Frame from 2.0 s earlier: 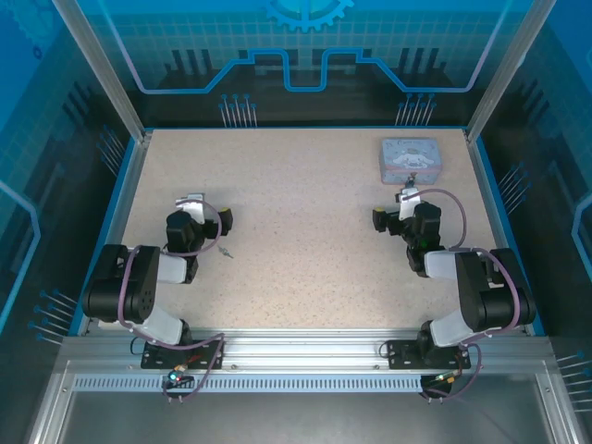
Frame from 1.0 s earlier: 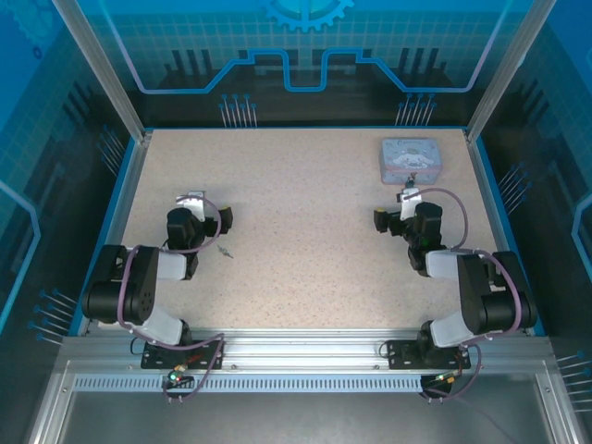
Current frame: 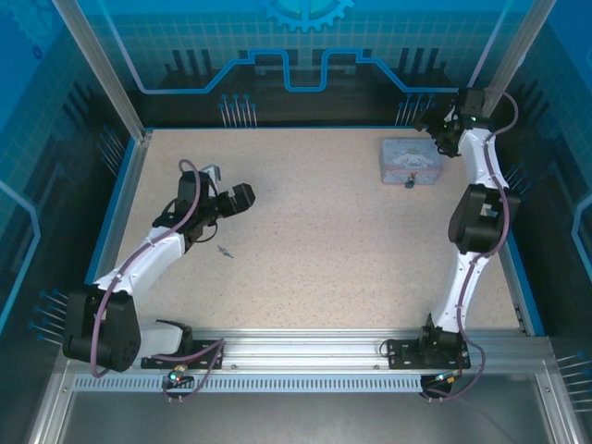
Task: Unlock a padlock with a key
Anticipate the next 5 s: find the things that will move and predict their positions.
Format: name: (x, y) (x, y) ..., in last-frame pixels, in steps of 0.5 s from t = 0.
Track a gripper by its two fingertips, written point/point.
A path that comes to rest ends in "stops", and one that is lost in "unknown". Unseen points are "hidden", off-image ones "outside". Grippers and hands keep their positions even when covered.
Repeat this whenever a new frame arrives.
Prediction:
light blue tin box: (410, 161) (412, 161) (390, 172) (342, 202) (333, 215) (323, 217) (320, 217) (322, 216) (320, 216) stops
small metal padlock: (410, 182) (412, 182) (393, 193) (345, 224) (329, 238) (322, 242) (319, 242) stops
robot's left gripper: (218, 200)/(246, 191) (236, 197)/(265, 191) (244, 196)/(272, 191) (250, 196)/(278, 189) (248, 206)/(275, 197) (259, 208)/(287, 201) (260, 211)/(291, 211) (259, 211)/(290, 211) (252, 191)/(284, 187) (215, 200)/(244, 186) (209, 208)/(237, 193)
robot's right gripper: (421, 123)/(444, 143) (424, 127)/(443, 147) (411, 129)/(428, 143) (349, 168)/(368, 177) (341, 193)/(366, 204) (332, 193)/(355, 203) (327, 190)/(350, 202) (350, 183)/(373, 197) (326, 200)/(349, 214) (326, 195)/(349, 209) (352, 184)/(381, 198)

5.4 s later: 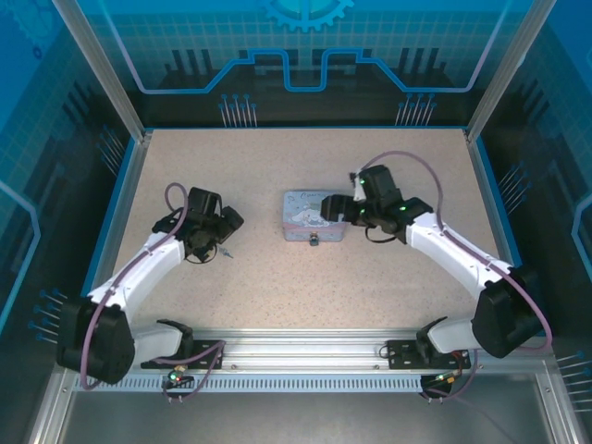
small silver key: (225, 252) (225, 252) (225, 252) (225, 252) hidden (298, 224) (304, 224) (310, 224) (314, 223) (318, 220) (322, 216)
robot's left gripper: (206, 243)/(231, 222) (209, 259)/(224, 245) (212, 258)/(225, 247) (216, 251)/(220, 248) (236, 229)/(236, 229) (287, 222)/(287, 222) (303, 224)/(303, 224) (307, 223)/(307, 223) (310, 223)/(310, 224) (304, 221)/(318, 225) (283, 207)/(307, 207)
robot's right gripper: (327, 205)/(353, 210) (297, 234)/(321, 231) (297, 236)/(320, 232) (299, 236)/(323, 232) (306, 230)/(330, 228) (322, 215)/(338, 224) (320, 206)/(326, 212) (315, 210)/(320, 214) (313, 211)/(317, 214) (316, 214)/(316, 214) (326, 204)/(326, 204)

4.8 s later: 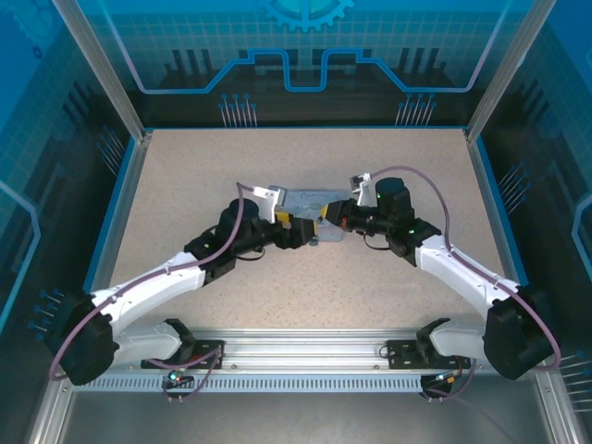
small silver key: (321, 218) (319, 215) (312, 214) (297, 210) (298, 213) (303, 217) (302, 217) (302, 218) (304, 218) (304, 218) (316, 218)
robot's left gripper: (289, 212)/(312, 218) (285, 217)/(303, 201) (289, 226)/(294, 198) (298, 222)/(295, 192) (297, 212)/(294, 195) (297, 215)/(293, 192) (298, 219)/(295, 193) (300, 216)/(297, 193) (300, 214)/(297, 194) (300, 213)/(298, 195) (300, 205)/(300, 204)
robot's right gripper: (324, 208)/(324, 208) (325, 206)/(325, 206) (317, 204)/(317, 204) (301, 198)/(301, 198) (307, 211)/(307, 211) (315, 207)/(315, 207) (309, 204)/(309, 204) (308, 206)/(308, 206) (312, 208)/(312, 208) stops

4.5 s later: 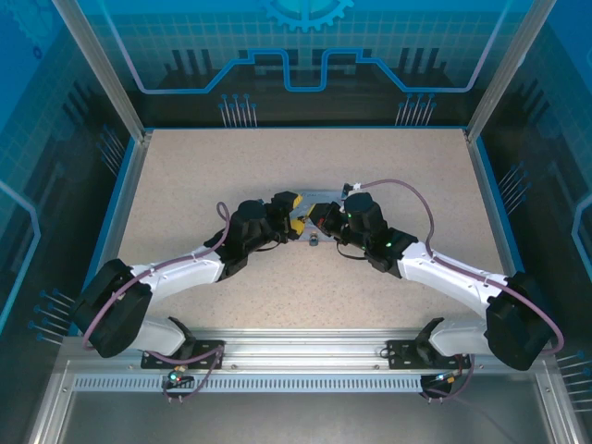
small silver key: (304, 218) (316, 218) (328, 218) (329, 212) (317, 199) (315, 197) (316, 196) (317, 196) (315, 197) (312, 199) (310, 200)
robot's left gripper: (300, 213)/(298, 195) (300, 205)/(300, 204) (298, 199)/(298, 199) (302, 182)/(302, 182) (309, 183)/(309, 183) (311, 182)/(311, 182) (312, 182)/(312, 182) (309, 183)/(315, 180) (302, 179)/(308, 175) (298, 175)/(303, 172) (297, 177)/(302, 173)
robot's right gripper: (314, 207)/(314, 207) (314, 207)/(314, 207) (327, 205)/(335, 214) (337, 204)/(341, 209) (322, 191)/(326, 195) (320, 189)/(323, 193) (321, 189)/(321, 189) (321, 189)/(321, 189) (321, 191)/(321, 191) (318, 195)/(318, 195) (317, 194)/(317, 194)

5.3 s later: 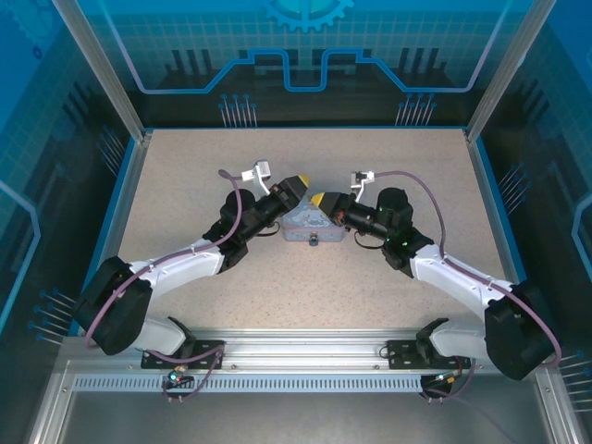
small silver key: (310, 200) (309, 200) (307, 198) (305, 196) (301, 195) (299, 195) (297, 194) (296, 193) (296, 193) (303, 194) (316, 195)
robot's left gripper: (298, 178)/(303, 175) (303, 180)/(305, 179) (301, 178)/(301, 178) (293, 176)/(293, 176) (285, 175)/(285, 175) (285, 176)/(285, 176) (284, 176)/(284, 176) (283, 174)/(283, 174) (282, 178)/(282, 178) (280, 180)/(280, 180) (267, 190)/(274, 169)
robot's right gripper: (317, 194)/(317, 194) (316, 195)/(316, 195) (326, 185)/(330, 195) (316, 178)/(319, 187) (303, 178)/(305, 185) (301, 180)/(302, 186) (299, 183)/(300, 187) (300, 186)/(300, 186) (300, 186)/(300, 187) (300, 187)/(300, 187) (314, 188)/(314, 188)

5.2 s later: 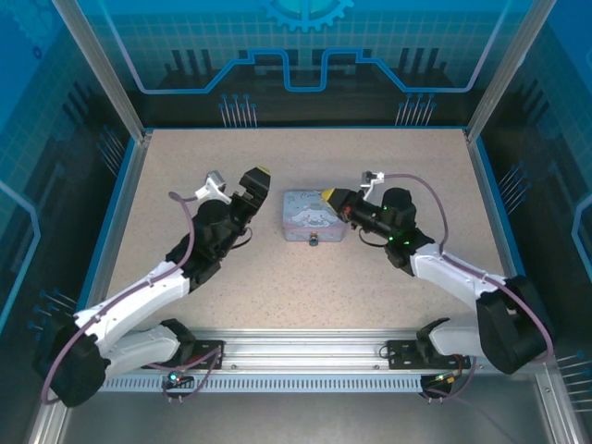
light blue tin box: (314, 216) (314, 216) (314, 216) (314, 214) (318, 208) (323, 205) (324, 205) (326, 205) (328, 203) (330, 202) (332, 201)
small metal padlock: (314, 240) (314, 240) (314, 240) (314, 238) (316, 233) (318, 227) (320, 227) (323, 227) (325, 226) (328, 224) (332, 223)
small silver key: (321, 195) (344, 204) (338, 205) (334, 206) (332, 204) (333, 205) stops
robot's left gripper: (248, 189)/(260, 169) (270, 229)/(296, 226) (293, 251)/(318, 258) (299, 238)/(326, 249) (314, 231)/(340, 241) (313, 225)/(336, 228) (315, 225)/(339, 231) (320, 224)/(341, 225) (316, 223)/(340, 227) (327, 222)/(348, 227) (327, 223)/(349, 227)
robot's right gripper: (328, 190)/(328, 190) (351, 198)/(351, 198) (342, 199)/(342, 199) (338, 201)/(338, 201) (338, 199)/(338, 199) (338, 201)/(338, 201) (336, 202)/(336, 202) (336, 202)/(336, 202) (335, 202)/(335, 202) (335, 203)/(335, 203) (334, 198)/(334, 198)

